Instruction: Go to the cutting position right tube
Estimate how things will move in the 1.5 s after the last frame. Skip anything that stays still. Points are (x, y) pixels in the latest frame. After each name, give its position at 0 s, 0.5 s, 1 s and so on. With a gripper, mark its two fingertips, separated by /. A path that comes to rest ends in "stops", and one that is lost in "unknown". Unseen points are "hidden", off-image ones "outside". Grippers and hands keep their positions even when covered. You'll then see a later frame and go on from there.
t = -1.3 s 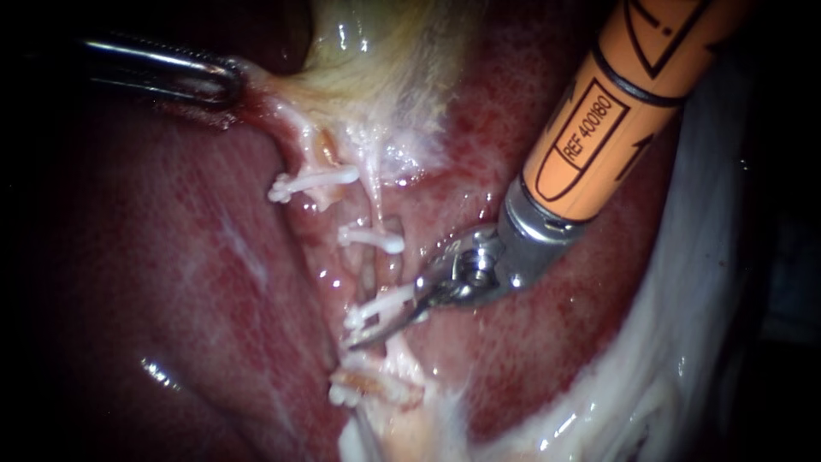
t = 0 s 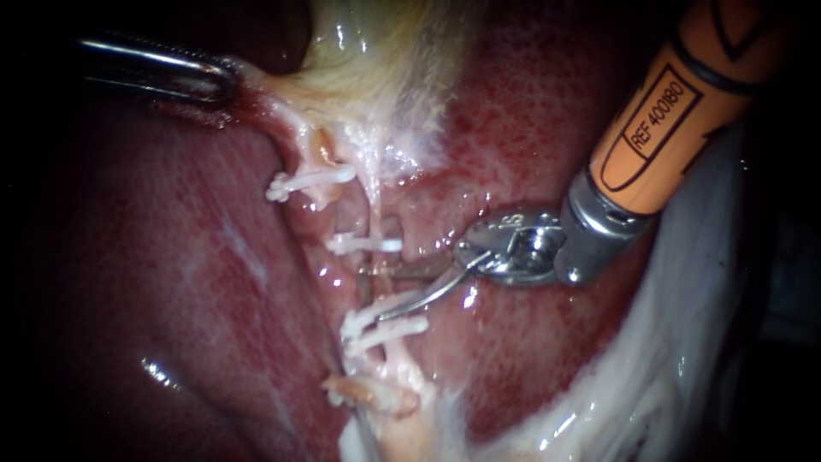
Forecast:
right gripper (curved scissors): (361, 327)/(355, 271) (333, 322)/(317, 273) (317, 317)/(296, 270) (308, 314)/(287, 265)

